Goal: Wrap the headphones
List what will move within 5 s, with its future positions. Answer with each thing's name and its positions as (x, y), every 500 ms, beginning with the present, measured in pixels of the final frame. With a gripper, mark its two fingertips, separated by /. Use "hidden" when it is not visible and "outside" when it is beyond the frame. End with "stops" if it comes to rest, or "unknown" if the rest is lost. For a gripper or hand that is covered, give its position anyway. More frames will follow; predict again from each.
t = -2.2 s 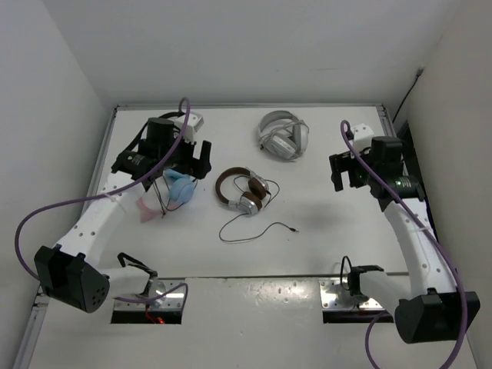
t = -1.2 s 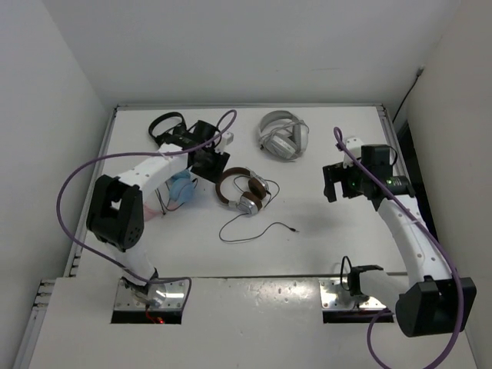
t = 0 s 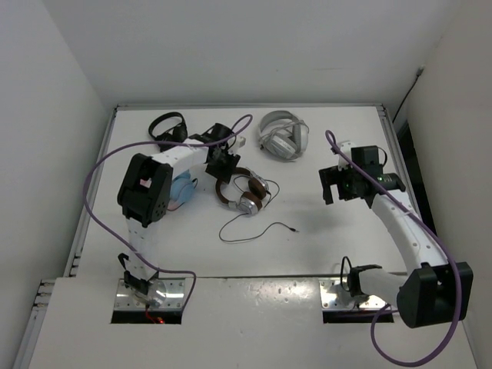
brown and silver wired headphones: (244, 191) (244, 191) (243, 165) (227, 132) (215, 130) (214, 127) (215, 122) (213, 119) (229, 127) (234, 141) (230, 150)
robot's left gripper: (220, 179)/(229, 183) (222, 180)/(225, 182) (218, 172)/(218, 172) (197, 127)/(197, 127) (191, 141)/(191, 141) (192, 131)/(192, 131) (196, 128)/(196, 128) (184, 124)/(184, 124) (198, 131)/(198, 131) (204, 143)/(204, 143) (199, 152)/(199, 152)
robot's right gripper: (325, 196)/(351, 189) (327, 196)/(352, 189) (325, 192)/(343, 186) (275, 191)/(287, 185) (257, 190)/(267, 187) (249, 201)/(262, 197) (249, 197)/(259, 195) (251, 195)/(251, 195) (243, 189)/(244, 189) (228, 186)/(228, 186) (242, 170)/(243, 170)

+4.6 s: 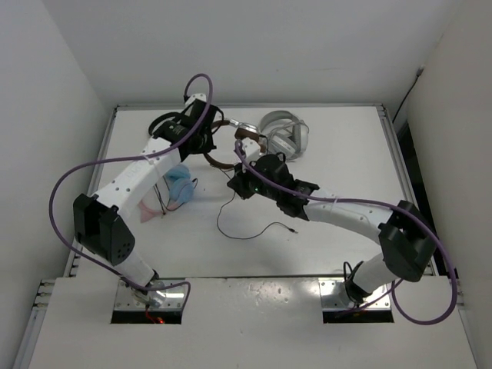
brown and silver wired headphones: (234, 145) (228, 152) (221, 167) (227, 183) (229, 185) (227, 175) (223, 164) stops
robot's left gripper: (204, 146)/(204, 146) (194, 151)/(194, 151) (189, 163)/(189, 163) (201, 171)/(201, 171) (207, 170)/(207, 170) (203, 168)/(203, 168) (196, 157)/(196, 157) stops
robot's right gripper: (229, 182)/(229, 182) (250, 165)/(250, 165) (277, 150)/(278, 149) (288, 144)/(288, 144) (281, 143)/(284, 142) (275, 143)/(290, 139) (280, 207)/(291, 203) (298, 221)/(305, 220) (292, 216)/(298, 215) stops

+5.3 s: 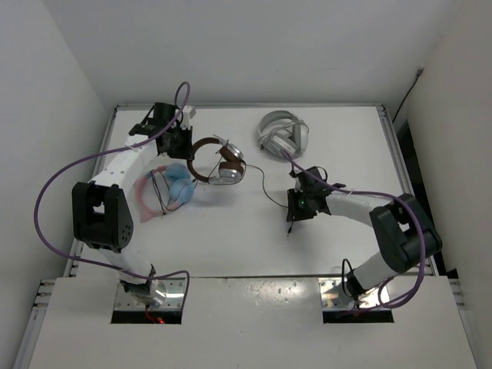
brown and silver wired headphones: (219, 161) (219, 163) (218, 163) (218, 161) (215, 169) (217, 181) (223, 189) (230, 197) (235, 188) (234, 154) (217, 117)
robot's left gripper: (194, 157)/(194, 157) (193, 158)/(193, 158) (189, 162)/(189, 162) (188, 161)/(188, 161) (183, 168)/(183, 168) (190, 173)/(190, 173) (195, 173)/(195, 173) (204, 179)/(204, 179) (212, 169)/(212, 169) (212, 145)/(212, 145) (196, 130)/(196, 130)
robot's right gripper: (288, 220)/(293, 219) (290, 221)/(290, 221) (261, 209)/(261, 209) (241, 212)/(241, 212) (241, 166)/(242, 165) (244, 149)/(244, 149) (262, 108)/(263, 107) (284, 85)/(284, 85) (289, 97)/(289, 97) (287, 123)/(287, 122) (271, 144)/(271, 144)

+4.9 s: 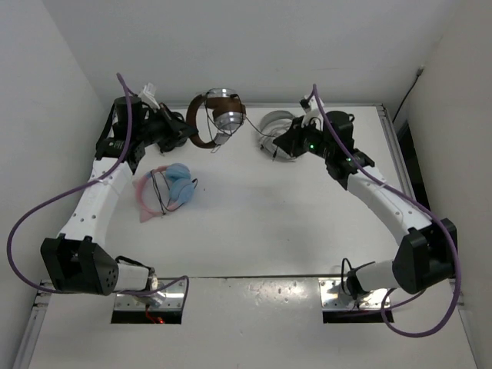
brown and silver wired headphones: (218, 117) (227, 129) (239, 145) (241, 164) (248, 175) (250, 187) (251, 200) (253, 206) (255, 212) (254, 216) (254, 218)
robot's left gripper: (197, 130)/(197, 130) (193, 127)/(193, 127) (211, 144)/(211, 144) (216, 157)/(216, 157) (225, 165)/(225, 165) (230, 175)/(230, 175) (233, 184)/(233, 184) (235, 191)/(235, 191) stops
robot's right gripper: (275, 140)/(275, 140) (249, 168)/(249, 167) (240, 173)/(240, 173) (243, 172)/(243, 172) (248, 174)/(248, 174) (247, 185)/(247, 184) (241, 198)/(241, 198) (248, 196)/(248, 196) (251, 198)/(250, 198) (250, 204)/(250, 204) (249, 210)/(249, 204)

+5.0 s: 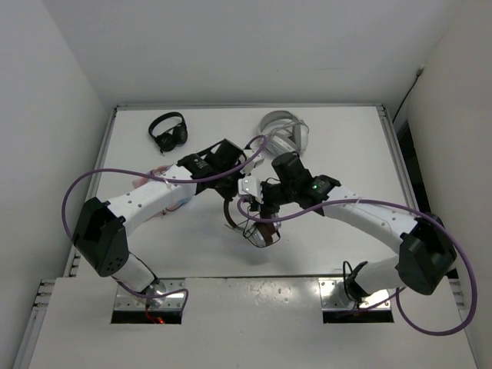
brown and silver wired headphones: (254, 218) (255, 218) (265, 215) (289, 210) (302, 205) stops
robot's left gripper: (236, 194)/(236, 194) (235, 195)/(235, 195) (242, 194)/(242, 194) (270, 190)/(270, 190) (282, 191)/(282, 191) (279, 183)/(288, 188) (276, 178)/(283, 181) (282, 189)/(287, 190) (290, 198)/(295, 199) (293, 199)/(298, 200) (282, 192)/(289, 193)
robot's right gripper: (249, 210)/(249, 204) (250, 207)/(250, 206) (257, 205)/(257, 205) (288, 198)/(288, 198) (299, 198)/(300, 198) (301, 194)/(301, 194) (301, 194)/(301, 194) (301, 195)/(301, 195) (300, 194)/(300, 194) (299, 195)/(302, 190) (309, 188)/(314, 179)

